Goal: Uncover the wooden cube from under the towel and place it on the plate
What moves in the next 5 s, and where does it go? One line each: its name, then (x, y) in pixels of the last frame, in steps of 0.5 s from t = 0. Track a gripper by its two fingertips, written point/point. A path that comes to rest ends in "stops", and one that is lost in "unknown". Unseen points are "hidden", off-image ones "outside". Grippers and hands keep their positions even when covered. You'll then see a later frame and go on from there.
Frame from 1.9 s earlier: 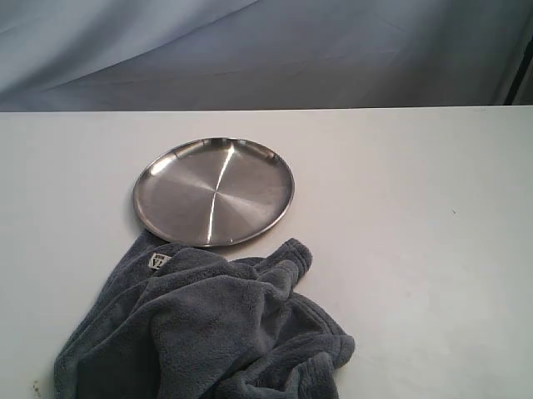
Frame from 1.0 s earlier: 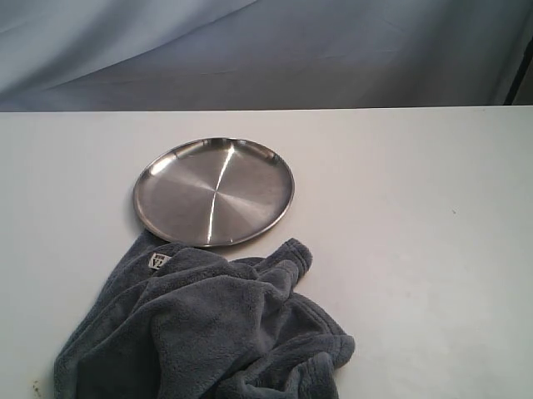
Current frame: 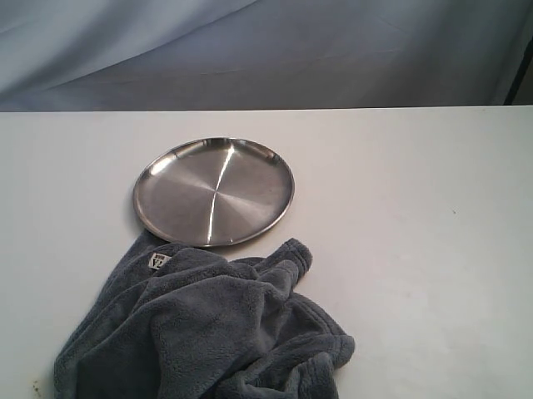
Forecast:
grey towel: (207, 326) (207, 326) (207, 326) (207, 326) (207, 326) (207, 326) (207, 326) (207, 326) (208, 326) (215, 325) (235, 315)
robot's left gripper: outside (13, 383)/(14, 384) outside (161, 249)/(161, 249) (49, 353)/(50, 353) outside outside outside outside outside (204, 295)/(207, 297)

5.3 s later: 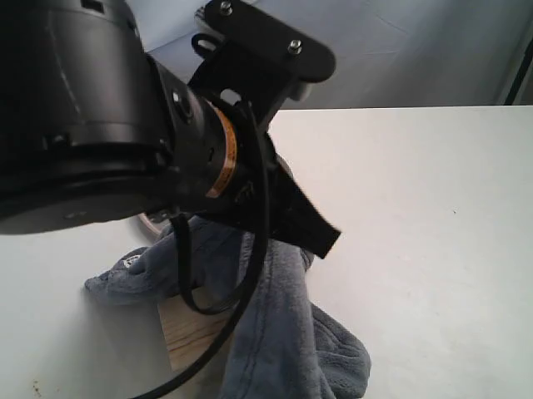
grey towel: (250, 303) (283, 294) (325, 290) (366, 285) (391, 286) (391, 288) (391, 282) (391, 278) (400, 279) (443, 284) (436, 283)
robot's left gripper: (250, 191)/(253, 193) (363, 123)/(365, 126) (465, 79)/(468, 81) (526, 143)/(529, 144) outside (465, 259)/(505, 269) (443, 228)/(526, 251) (351, 212)/(422, 236) (350, 241)/(382, 255) (466, 254)/(473, 256) (425, 230)/(478, 250)

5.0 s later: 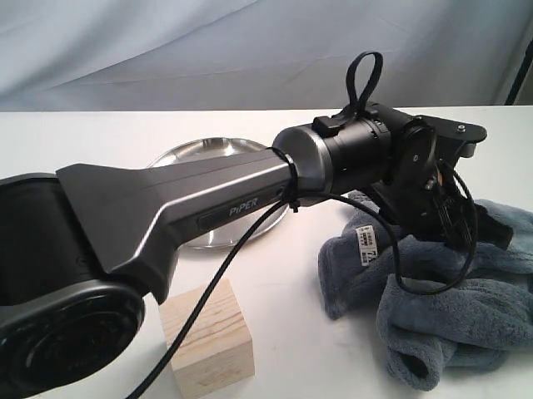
robot's left gripper: (425, 230)/(478, 250) (334, 163)/(400, 207) (337, 206)/(337, 206) (228, 278)/(228, 278) (189, 242)/(247, 316) (203, 257)/(241, 341) (217, 276)/(233, 363) (214, 293)/(233, 378) (208, 308)/(233, 390) (205, 311)/(234, 392) (192, 330)/outside

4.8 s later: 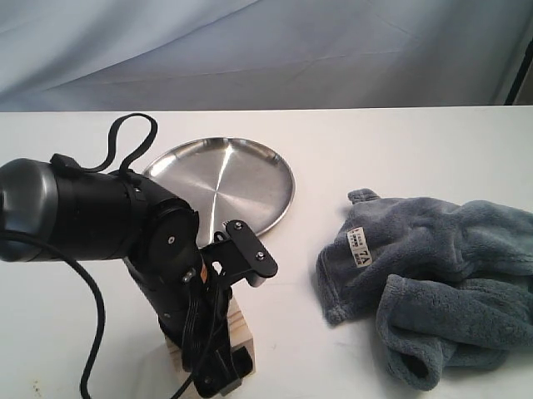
wooden cube: (207, 339) (206, 342) (206, 342) (212, 328) (221, 284) (212, 219) (197, 174) (198, 166) (204, 175) stops
robot's left gripper: (198, 318)/(235, 394) (193, 334)/outside (194, 336)/(233, 396) (198, 329)/(238, 386) (223, 282)/(271, 329) (206, 210)/(258, 240) (177, 166)/(230, 193) (198, 156)/(248, 173) (190, 183)/(236, 194) (190, 183)/(236, 194) (186, 154)/(237, 166)

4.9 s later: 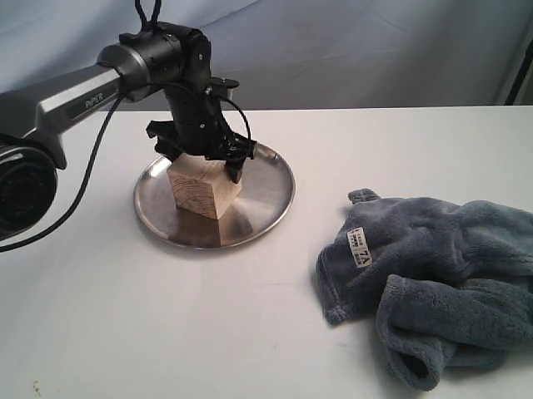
robot's left gripper: (189, 168)/(239, 179) (194, 112)/(218, 117) (155, 88)/(155, 88) (11, 127)/(12, 127) outside outside outside outside outside outside outside

